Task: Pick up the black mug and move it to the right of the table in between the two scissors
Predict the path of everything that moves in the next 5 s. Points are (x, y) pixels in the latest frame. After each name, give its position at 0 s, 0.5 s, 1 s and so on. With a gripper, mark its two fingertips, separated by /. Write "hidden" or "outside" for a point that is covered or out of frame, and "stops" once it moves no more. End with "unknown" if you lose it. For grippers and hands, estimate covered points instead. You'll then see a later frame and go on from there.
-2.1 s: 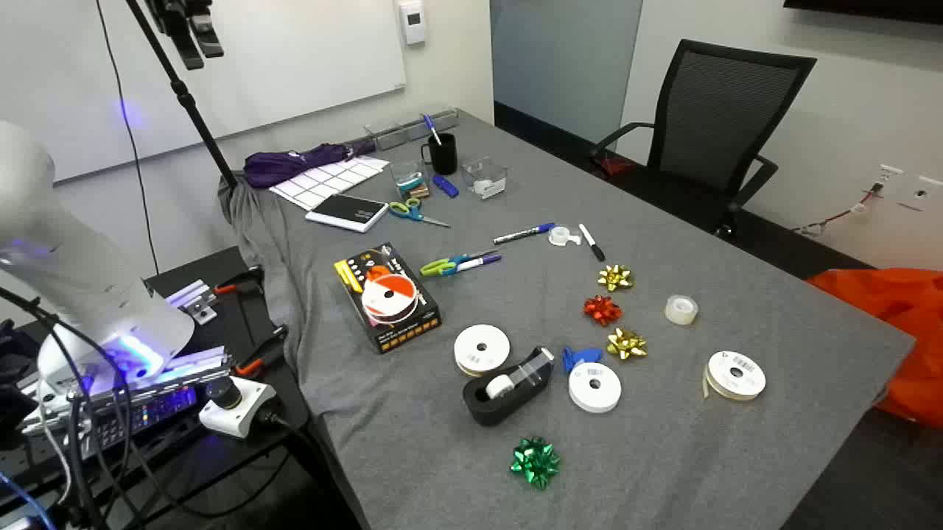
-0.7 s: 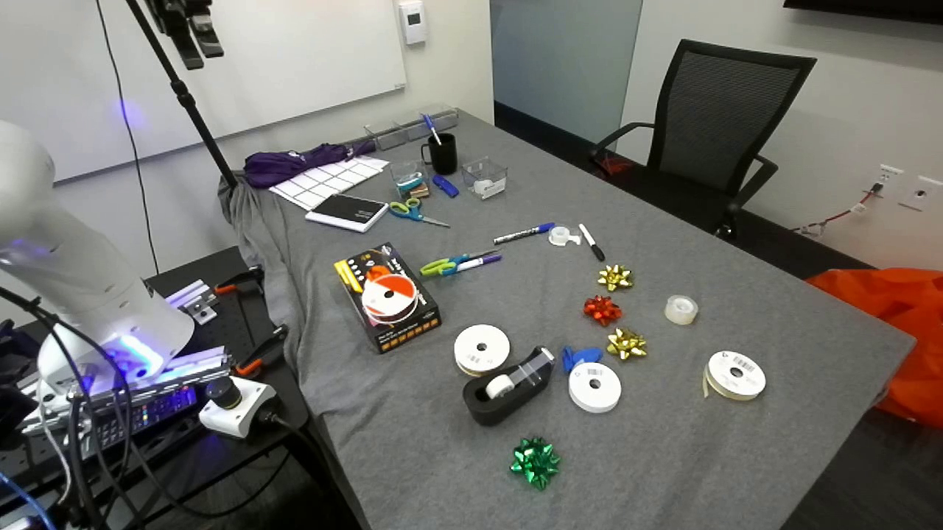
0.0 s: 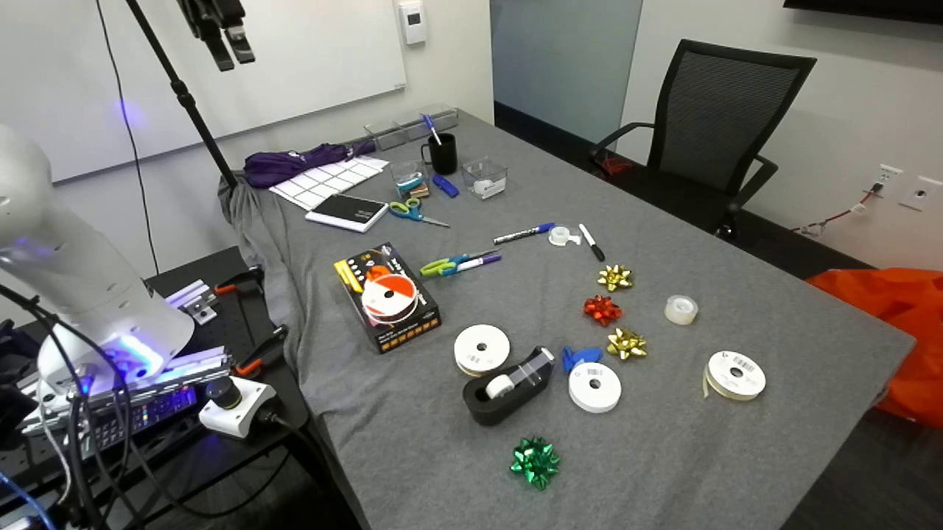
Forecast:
gripper: (247, 57)/(228, 66) (304, 72)/(284, 67) (338, 77)/(321, 59) (344, 74)/(329, 56) (358, 86)/(352, 65) (392, 95)/(391, 79) (408, 99)/(409, 90) (406, 102)/(408, 93) (407, 122)/(404, 115) (416, 132)/(407, 124) (419, 140)/(412, 126)

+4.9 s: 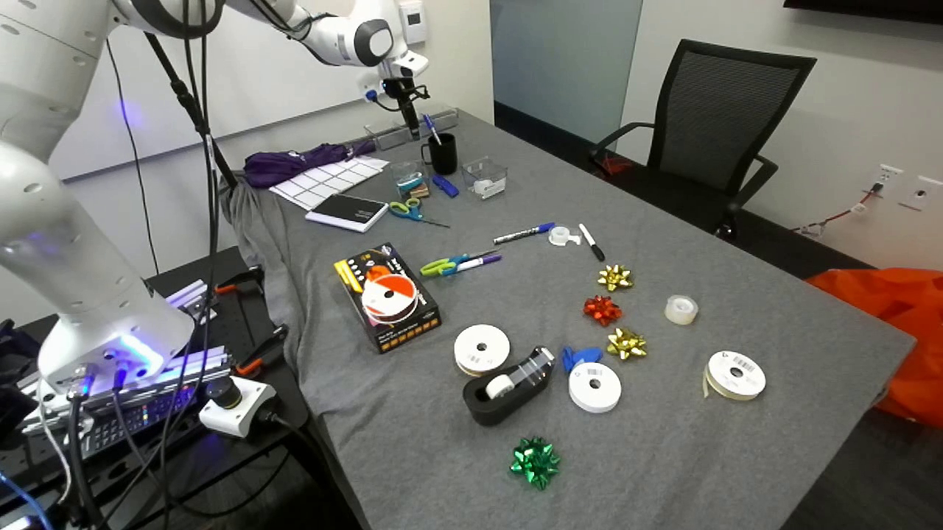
black mug: (442, 155) (442, 155) (442, 155) (442, 155) (442, 155) (442, 155) (442, 154) (443, 154) (443, 153) (445, 146) (448, 135)
blue and white pen: (435, 135) (435, 135) (435, 135) (435, 135) (435, 135) (435, 135) (436, 135) (438, 135) (440, 134) (442, 126) (445, 114)
gripper: (418, 138)/(411, 125) (423, 145)/(417, 130) (427, 147)/(421, 133) (425, 150)/(420, 136) (424, 157)/(420, 143) (426, 160)/(423, 146) (430, 162)/(428, 148) (432, 167)/(431, 159) (432, 165)/(432, 163) (434, 159)/(433, 156) (436, 147)/(435, 145)

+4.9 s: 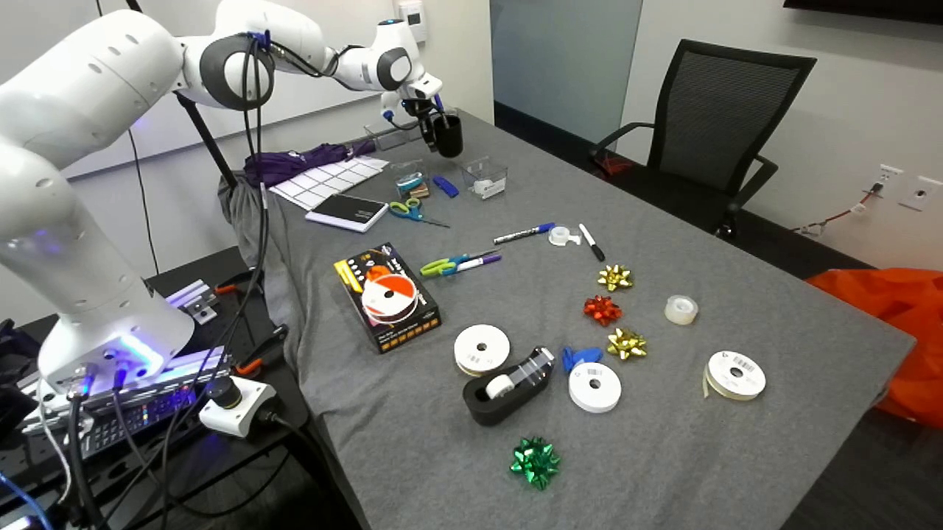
black mug: (446, 137) (451, 129) (457, 133) (462, 140) (466, 149) (470, 158) (471, 178) (466, 186) (459, 186) (460, 202) (463, 222)
gripper: (435, 150)/(434, 147) (439, 142)/(438, 140) (446, 142)/(443, 140) (450, 157)/(445, 156) (447, 160)/(443, 159) (459, 176)/(454, 175) (466, 197)/(461, 196) (458, 208)/(452, 207) (451, 205)/(445, 203) (454, 221)/(448, 220) (459, 240)/(451, 238)

